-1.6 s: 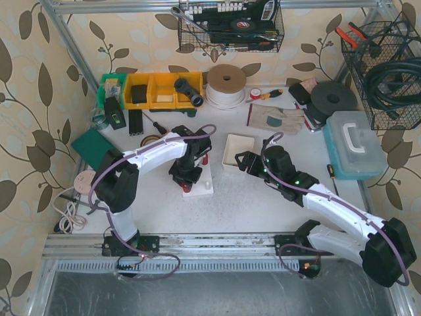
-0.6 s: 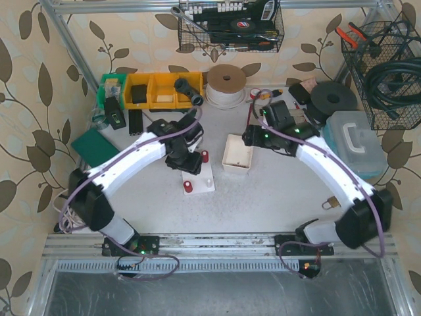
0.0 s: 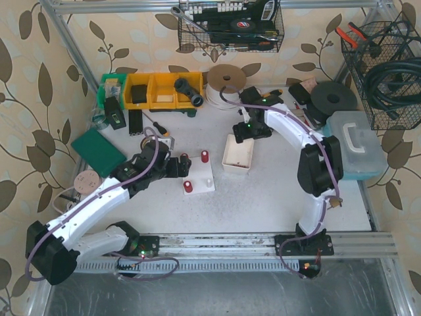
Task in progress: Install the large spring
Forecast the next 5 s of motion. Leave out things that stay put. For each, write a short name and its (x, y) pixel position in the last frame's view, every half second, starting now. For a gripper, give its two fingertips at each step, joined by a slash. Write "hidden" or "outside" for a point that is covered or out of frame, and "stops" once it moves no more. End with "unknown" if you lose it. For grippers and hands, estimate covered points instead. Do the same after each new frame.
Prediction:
large red spring: (237, 166) (239, 164) (241, 163) (245, 164) (249, 165) (249, 166) (249, 166) (249, 166) (252, 164) (253, 157) (251, 145)
cream plastic tray: (238, 153) (240, 153) (241, 152) (246, 155) (251, 158) stops
robot's left gripper: (167, 163)/(190, 163) (166, 160)/(187, 158) (167, 160)/(188, 157) (167, 160)/(188, 157) (167, 160)/(188, 157) (175, 159)/(193, 156) (175, 164)/(193, 161) (177, 162)/(195, 159) (177, 162)/(195, 159) (178, 162)/(195, 159) (185, 164)/(200, 162)
robot's right gripper: (237, 141)/(258, 137) (242, 143)/(264, 137) (254, 143)/(276, 139) (261, 162)/(285, 161) (252, 165)/(274, 165) (245, 161)/(263, 158) (242, 167)/(256, 162) (244, 167)/(256, 163) (249, 163)/(256, 161) (246, 155)/(252, 154) (249, 133)/(256, 134)

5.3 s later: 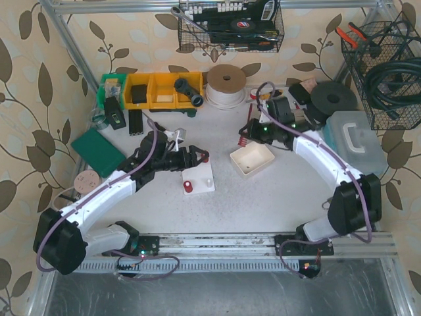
large red spring: (243, 140) (243, 143) (242, 145) (243, 148) (246, 152) (248, 153) (248, 150) (247, 148) stops
robot's left gripper: (195, 159)/(208, 154) (209, 162)/(217, 155) (216, 161)/(226, 157) (207, 162)/(220, 159) (215, 162)/(228, 160) (223, 158)/(235, 156) (229, 162)/(242, 161) (238, 156)/(249, 155) (240, 155)/(250, 154) (243, 152)/(252, 152) (244, 153)/(249, 153)
robot's right gripper: (240, 132)/(246, 134) (238, 128)/(242, 132) (243, 133)/(246, 138) (243, 143)/(246, 146) (247, 147)/(250, 150) (253, 144)/(255, 148) (256, 141)/(256, 146) (253, 140)/(252, 147) stops

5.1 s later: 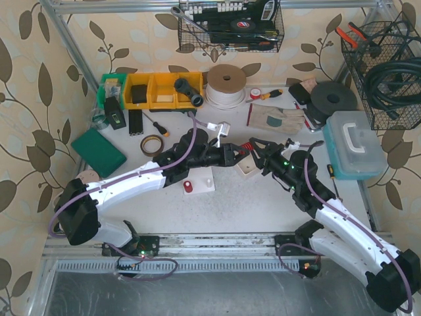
large red spring: (245, 148) (245, 148) (244, 149) (233, 154) (220, 159) hidden hidden hidden (209, 179) stops
robot's left gripper: (244, 153)/(249, 152) (243, 150)/(249, 149) (245, 150)/(247, 150) (237, 154)/(242, 154) (206, 167)/(212, 168) (196, 177)/(202, 178) (199, 179)/(206, 180) (202, 181)/(208, 183) stops
robot's right gripper: (251, 140)/(250, 146) (251, 140)/(250, 146) (251, 140)/(250, 146) (250, 138)/(250, 154) (243, 147)/(256, 159) (236, 160)/(256, 165) (242, 159)/(265, 164) stops

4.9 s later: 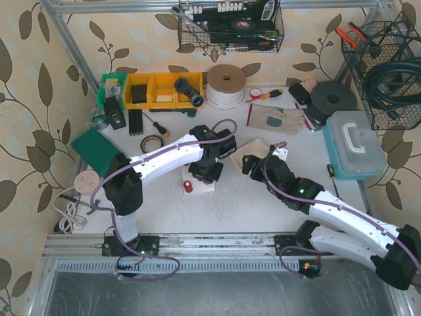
robot's left gripper: (203, 180)/(209, 182) (201, 181)/(207, 183) (202, 181)/(208, 183) (205, 179)/(211, 181) (205, 180)/(211, 182) (205, 181)/(211, 183) (205, 182)/(211, 184) (205, 182)/(211, 185) (204, 179)/(213, 182) (203, 164)/(214, 168) (151, 140)/(173, 140)
robot's right gripper: (244, 158)/(266, 165) (245, 158)/(267, 165) (245, 158)/(267, 166) (246, 158)/(267, 166) (246, 158)/(267, 166) (246, 158)/(267, 166) (246, 158)/(267, 166) (246, 158)/(267, 166) (245, 159)/(267, 167) (245, 160)/(267, 167) (280, 137)/(304, 148)

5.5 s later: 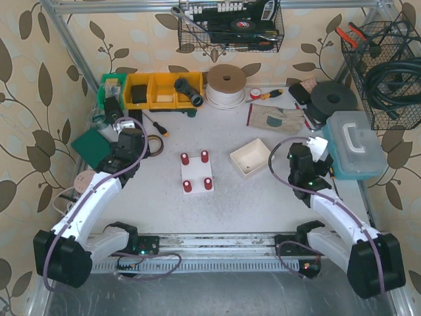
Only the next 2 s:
robot's left gripper: (120, 145)/(142, 141) (116, 154)/(136, 152) (125, 149)/(145, 150) stops
robot's right gripper: (302, 144)/(327, 155) (292, 148)/(318, 153) (285, 146)/(311, 146) (283, 142)/(308, 141) (283, 143)/(308, 142)

